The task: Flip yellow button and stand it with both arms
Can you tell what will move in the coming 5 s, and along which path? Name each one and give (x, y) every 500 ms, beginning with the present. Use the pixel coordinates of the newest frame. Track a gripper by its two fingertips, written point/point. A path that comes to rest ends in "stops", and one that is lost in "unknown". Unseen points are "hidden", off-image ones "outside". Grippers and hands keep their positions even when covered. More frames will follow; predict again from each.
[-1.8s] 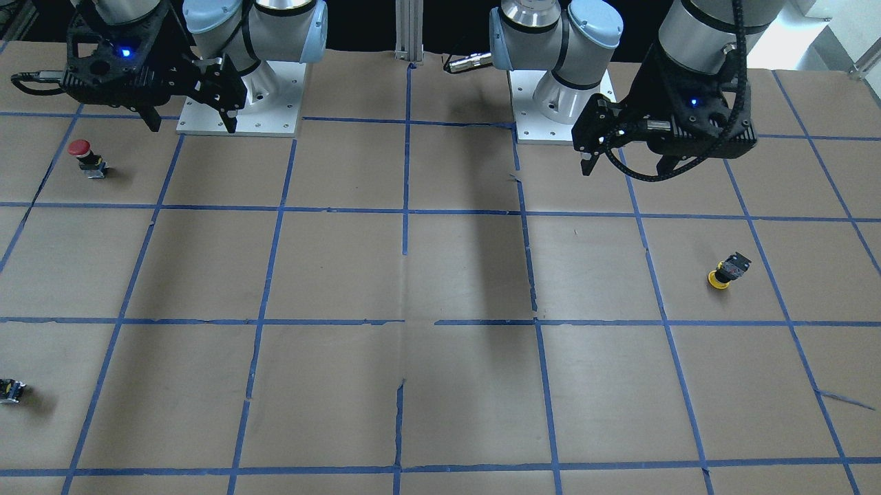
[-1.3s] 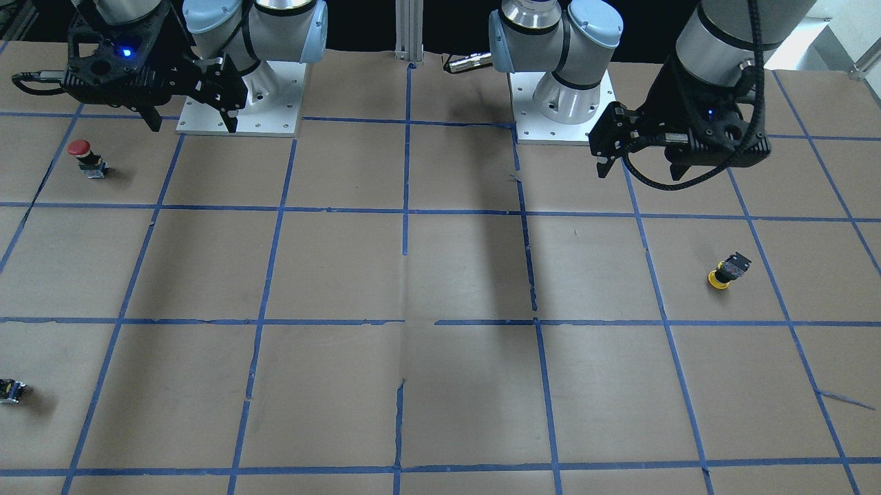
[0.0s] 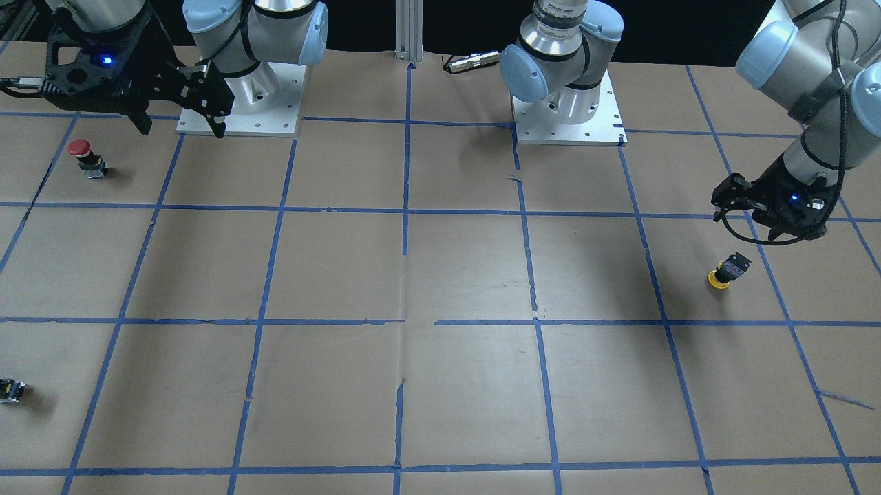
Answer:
yellow push button: (728, 271) (728, 271) (728, 271) (728, 271) (730, 271) (733, 272) (657, 245) (571, 214) (485, 184) (419, 123) (392, 91)
robot's left gripper: (766, 236)/(716, 219) (762, 267)/(718, 240) (766, 274)/(724, 248) (753, 273)/(713, 248) (750, 274)/(716, 252) (746, 274)/(728, 262) (731, 268)/(712, 254) (659, 259)/(640, 242) (511, 202)/(495, 178) (427, 130)/(417, 96) (394, 89)/(391, 52)
robot's right gripper: (220, 133)/(152, 130) (216, 132)/(156, 119) (243, 130)/(195, 110) (245, 132)/(198, 111) (246, 132)/(199, 111) (246, 132)/(199, 112) (245, 133)/(199, 113) (272, 138)/(235, 117) (313, 140)/(298, 108) (284, 144)/(289, 104) (286, 108)/(301, 64)

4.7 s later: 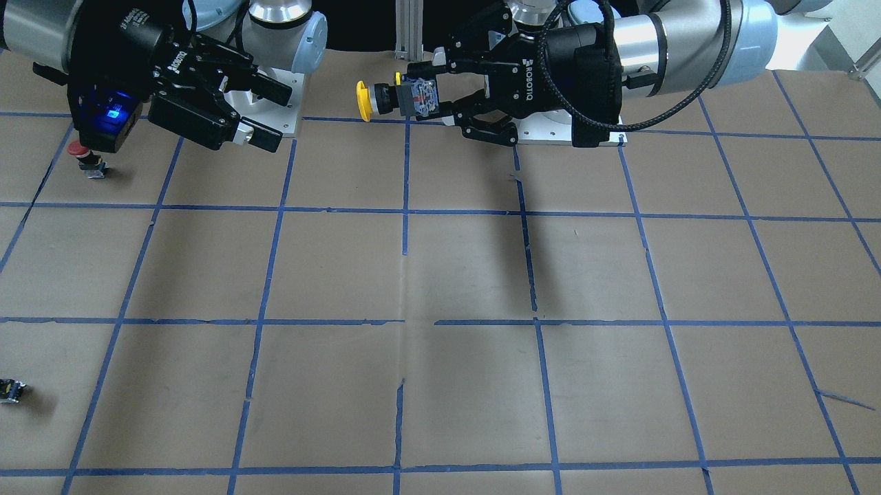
yellow push button: (398, 99) (389, 87) (380, 75) (373, 65) (374, 67) (374, 68) (373, 69) (370, 69) (328, 89) (283, 112) (213, 137)
robot's left gripper: (414, 112)/(407, 76) (389, 85)/(387, 49) (386, 79)/(385, 42) (385, 81)/(385, 44) (386, 85)/(385, 49) (386, 85)/(385, 49) (386, 85)/(385, 49) (386, 84)/(385, 45) (396, 100)/(394, 28) (415, 146)/(399, 78) (486, 241)/(442, 202)
robot's right gripper: (281, 138)/(290, 95) (292, 85)/(307, 42) (309, 70)/(321, 24) (322, 69)/(331, 23) (339, 83)/(345, 33) (345, 85)/(349, 36) (355, 74)/(357, 47) (354, 73)/(356, 50) (347, 80)/(349, 57) (282, 114)/(282, 96) (203, 128)/(191, 122)

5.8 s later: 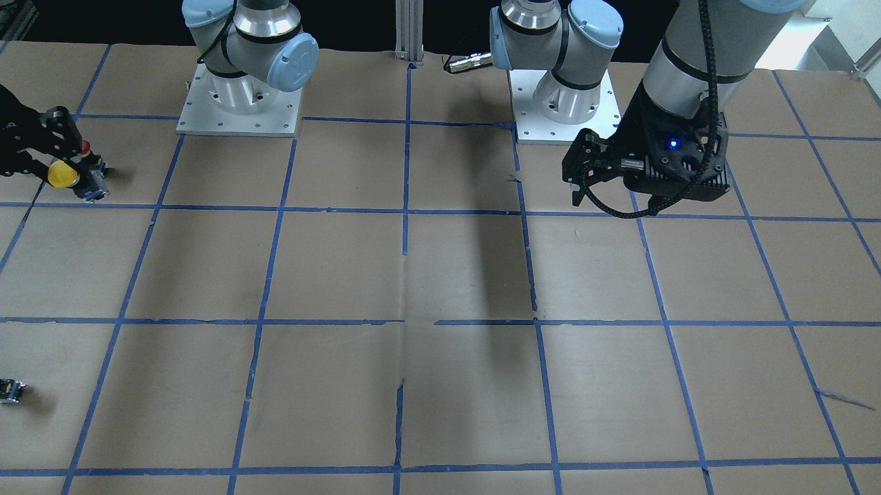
yellow push button: (77, 179) (59, 209) (41, 239) (34, 258) (41, 263) (46, 264) (50, 261) stops
robot's left gripper: (646, 211)/(577, 202) (663, 210)/(591, 205) (661, 207)/(589, 201) (648, 205)/(578, 197) (646, 196)/(576, 189) (643, 192)/(575, 184) (639, 183)/(572, 175) (638, 173)/(572, 166) (639, 175)/(573, 168) (644, 181)/(577, 174) (641, 174)/(574, 167)
robot's right gripper: (86, 174)/(61, 183) (39, 213)/(14, 228) (33, 239)/(11, 255) (44, 252)/(26, 271) (43, 257)/(25, 276) (52, 253)/(36, 271) (56, 244)/(33, 270) (43, 226)/(2, 267) (32, 193)/outside (125, 163)/(62, 163) (227, 128)/(164, 115)

